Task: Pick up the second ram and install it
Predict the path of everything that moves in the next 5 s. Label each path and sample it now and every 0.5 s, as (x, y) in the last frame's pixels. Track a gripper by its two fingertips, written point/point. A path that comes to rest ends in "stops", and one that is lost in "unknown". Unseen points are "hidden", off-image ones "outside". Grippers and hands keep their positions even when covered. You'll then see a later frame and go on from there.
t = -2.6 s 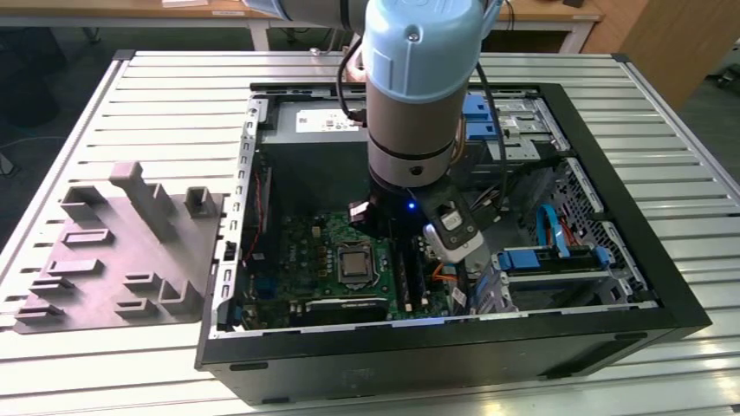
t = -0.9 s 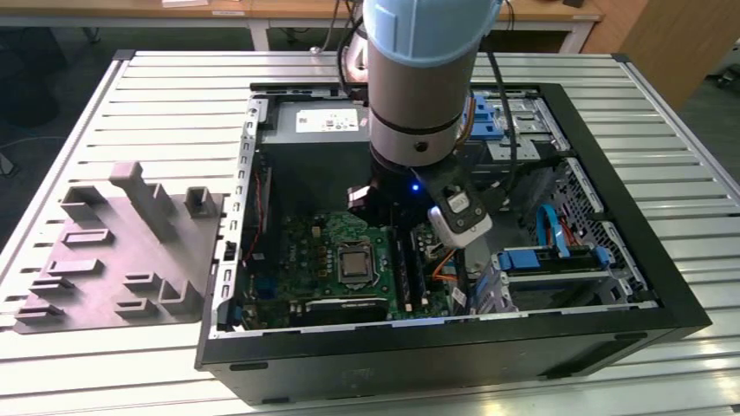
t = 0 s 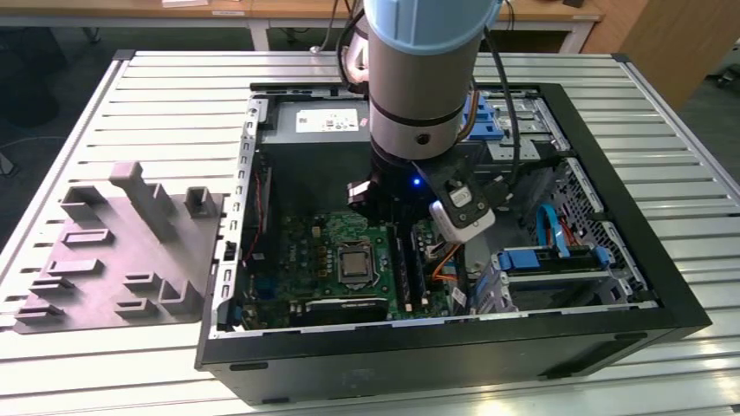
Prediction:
gripper: (412, 236)/(405, 236) (412, 236)/(405, 236) (412, 236)/(405, 236) (408, 236)/(408, 236) (408, 236)/(408, 236) (408, 233)/(408, 233) (407, 228)/(407, 228) (406, 225)/(406, 225) (406, 221)/(405, 221) stops

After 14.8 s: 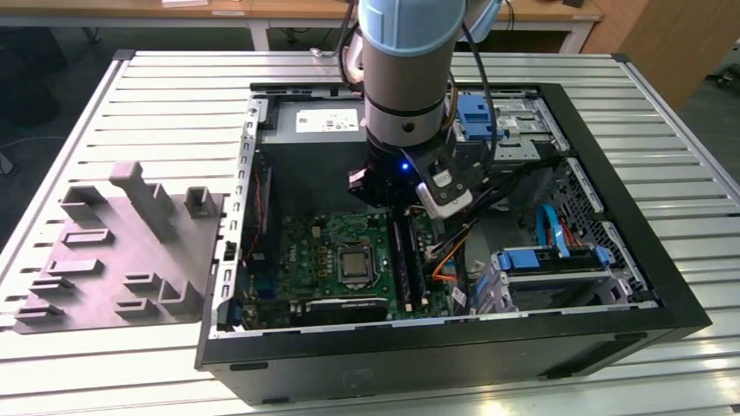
gripper: (403, 221)/(403, 221) (403, 219)/(403, 219) (404, 214)/(404, 215) (404, 213)/(404, 213) (404, 215)/(404, 215) (405, 221)/(405, 221) (406, 227)/(406, 227) (407, 235)/(407, 235) (409, 243)/(409, 243) (410, 249)/(410, 249) (411, 254)/(410, 254)

